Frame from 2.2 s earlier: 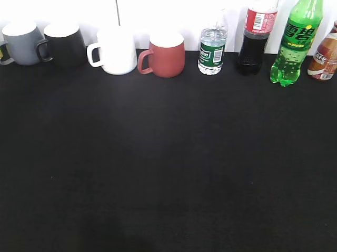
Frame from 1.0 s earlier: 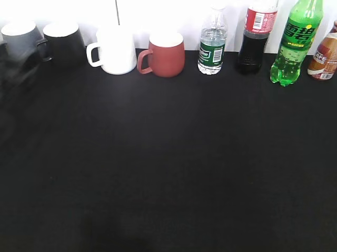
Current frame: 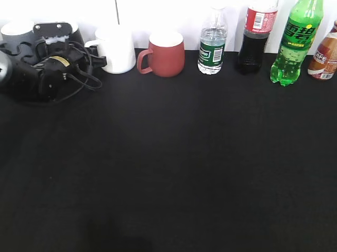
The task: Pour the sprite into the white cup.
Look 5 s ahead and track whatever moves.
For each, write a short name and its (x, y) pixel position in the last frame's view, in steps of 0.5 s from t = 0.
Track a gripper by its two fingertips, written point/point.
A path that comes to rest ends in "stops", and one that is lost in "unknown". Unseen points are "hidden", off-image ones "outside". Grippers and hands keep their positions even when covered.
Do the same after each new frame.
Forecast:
white mug: (113, 49) (115, 47) (115, 43) (120, 59) (127, 83) (127, 83) (127, 83) (127, 83) (132, 87) (139, 98) (146, 109)
green Sprite bottle: (298, 39) (298, 39) (298, 39) (298, 39) (298, 39) (298, 39) (298, 39) (302, 38) (315, 37) (282, 43) (220, 55)
robot's left gripper: (85, 54)/(95, 53) (87, 46)/(98, 46) (94, 41)/(95, 41) (75, 20)/(77, 21) (100, 59)/(102, 59) (100, 59)/(102, 59) (100, 59)/(102, 59) (100, 58)/(102, 59) (102, 59)/(103, 60) (130, 77)/(131, 78) (124, 73)/(126, 74)
robot's right gripper: outside outside outside outside outside (325, 61)/outside (287, 59)/(318, 59) (276, 54)/(303, 54) (287, 47)/(307, 46) (227, 72)/(247, 57) (241, 73)/(254, 51)

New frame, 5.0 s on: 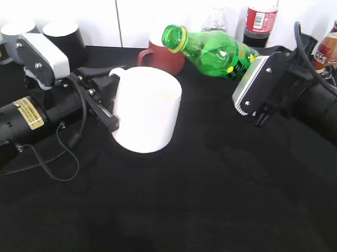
white mug: (146, 109) (145, 110) (144, 111) (143, 112) (143, 112) (143, 113) (143, 114) (143, 114) (137, 105) (127, 91) (120, 76)
green Sprite bottle: (220, 55) (217, 57) (214, 59) (211, 61) (210, 63) (209, 62) (208, 62) (207, 62) (224, 48) (251, 26) (268, 21)
robot's left gripper: (124, 73)/(126, 74) (121, 76)/(122, 77) (121, 78)/(122, 79) (121, 77)/(122, 78) (121, 77)/(122, 78) (121, 77)/(123, 78) (121, 78)/(123, 79) (121, 78)/(123, 79) (121, 78)/(123, 80) (112, 68)/(113, 69) (50, 34)/(52, 34)
robot's right gripper: (240, 75)/(253, 53) (242, 64)/(252, 40) (244, 58)/(251, 34) (244, 53)/(250, 30) (245, 53)/(249, 30) (244, 50)/(249, 26) (243, 50)/(246, 27) (242, 49)/(246, 25) (242, 49)/(245, 26) (232, 43)/(250, 22) (256, 34)/(278, 34)

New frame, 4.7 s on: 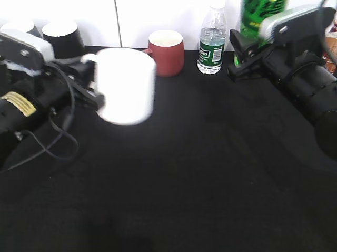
white mug: (123, 86) (118, 71) (112, 57) (111, 52) stops
green Sprite bottle: (261, 18) (272, 22) (284, 26) (289, 28) (301, 30) (315, 36) (304, 38) (298, 38) stops
robot's left gripper: (96, 61)/(97, 61) (66, 33)/(68, 33) (82, 38)/(84, 38) (91, 41)/(94, 41) (79, 47)/(90, 49) (35, 24)/(49, 25) (41, 26)/(55, 28) (41, 27)/(55, 28) (40, 30)/(54, 32) (22, 79)/(46, 83) outside
robot's right gripper: (235, 35)/(258, 25) (263, 35)/(285, 36) (263, 35)/(285, 36) (262, 37)/(285, 38) (265, 38)/(287, 40) (294, 51)/(314, 53) (283, 54)/(301, 56) (276, 55)/(305, 57) (283, 64)/(313, 66) (305, 95)/outside outside

